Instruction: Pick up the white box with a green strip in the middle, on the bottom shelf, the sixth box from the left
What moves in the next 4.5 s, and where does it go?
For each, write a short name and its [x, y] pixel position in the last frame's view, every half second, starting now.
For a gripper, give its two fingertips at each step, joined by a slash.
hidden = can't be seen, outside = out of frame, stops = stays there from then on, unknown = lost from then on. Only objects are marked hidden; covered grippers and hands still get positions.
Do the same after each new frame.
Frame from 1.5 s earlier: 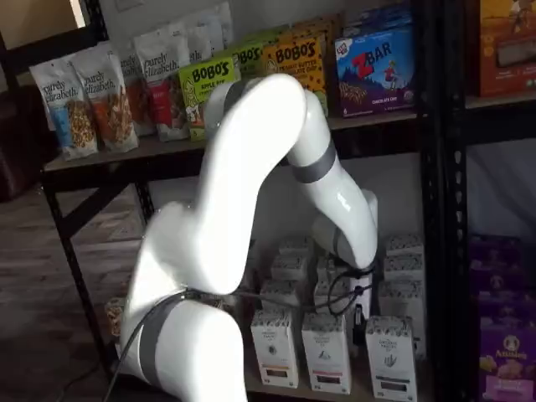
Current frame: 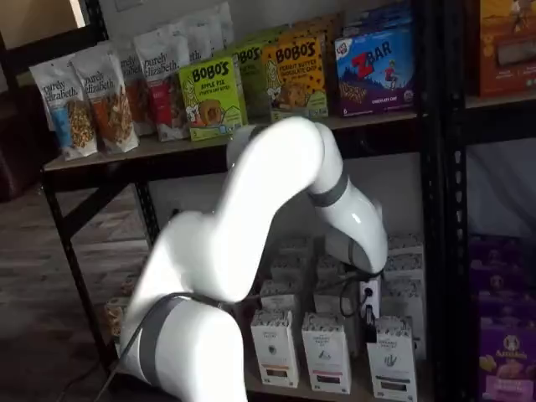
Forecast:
white box with green strip: [391, 358] [391, 358] [391, 358] [391, 358] [391, 358] [390, 358] [389, 354] [381, 358] [366, 365] [355, 369]
gripper: [371, 339]/[372, 311] [379, 344]/[379, 317] [380, 346]/[381, 321] [379, 348]/[380, 325] [378, 347]/[379, 326] [377, 344]/[377, 328] [376, 341]/[376, 325] [367, 343]/[368, 329] [350, 351]/[352, 336] [329, 347]/[332, 332]

